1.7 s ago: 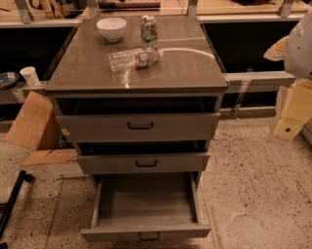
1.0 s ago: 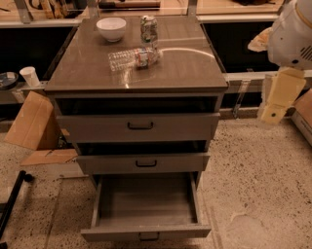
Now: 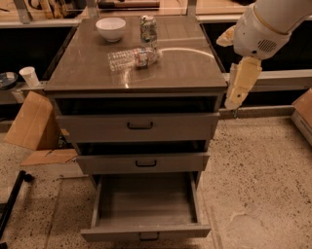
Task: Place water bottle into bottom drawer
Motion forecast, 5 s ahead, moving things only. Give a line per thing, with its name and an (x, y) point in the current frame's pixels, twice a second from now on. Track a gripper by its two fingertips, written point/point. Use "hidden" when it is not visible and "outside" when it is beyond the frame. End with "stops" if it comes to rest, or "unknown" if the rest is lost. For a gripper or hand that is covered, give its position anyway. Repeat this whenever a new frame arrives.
robot gripper with yellow fingers: (231, 106)/(217, 43) (212, 96)/(196, 39) (192, 88)/(175, 36) (173, 83)/(163, 35) (163, 80)/(158, 35) (156, 80)/(154, 36) (145, 79)/(142, 35) (136, 79)/(134, 36) (133, 82)/(133, 42) (131, 79)/(131, 48) (129, 77)/(129, 54)

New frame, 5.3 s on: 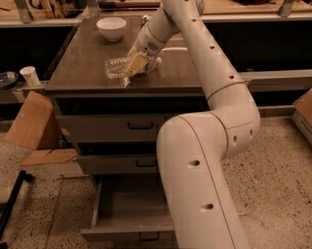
clear plastic water bottle: (132, 66) (127, 58) (121, 46) (115, 53) (115, 58) (115, 68) (113, 87) (115, 91) (117, 106) (123, 137) (125, 153)
robot gripper with yellow fingers: (127, 75)/(127, 58) (121, 66)/(122, 49) (114, 56)/(116, 37) (108, 63)/(111, 44) (107, 68)/(110, 49) (106, 78)/(109, 59) (105, 98)/(108, 79) (107, 103)/(110, 83) (108, 117)/(112, 97) (113, 147)/(118, 129) (115, 162)/(120, 145)

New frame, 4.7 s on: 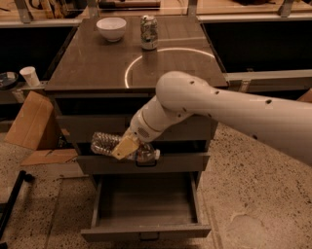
clear plastic water bottle: (125, 147) (126, 155) (126, 163) (135, 178) (142, 188) (148, 196) (154, 203) (161, 206) (167, 210) (171, 208) (173, 206)
robot gripper with yellow fingers: (114, 157)/(119, 139) (115, 164)/(121, 147) (117, 172)/(122, 156) (126, 186)/(132, 171) (133, 195)/(139, 181) (139, 201)/(145, 188) (146, 208)/(152, 196) (154, 212)/(159, 200) (161, 214)/(166, 203) (164, 212)/(169, 201) (166, 209)/(172, 199)

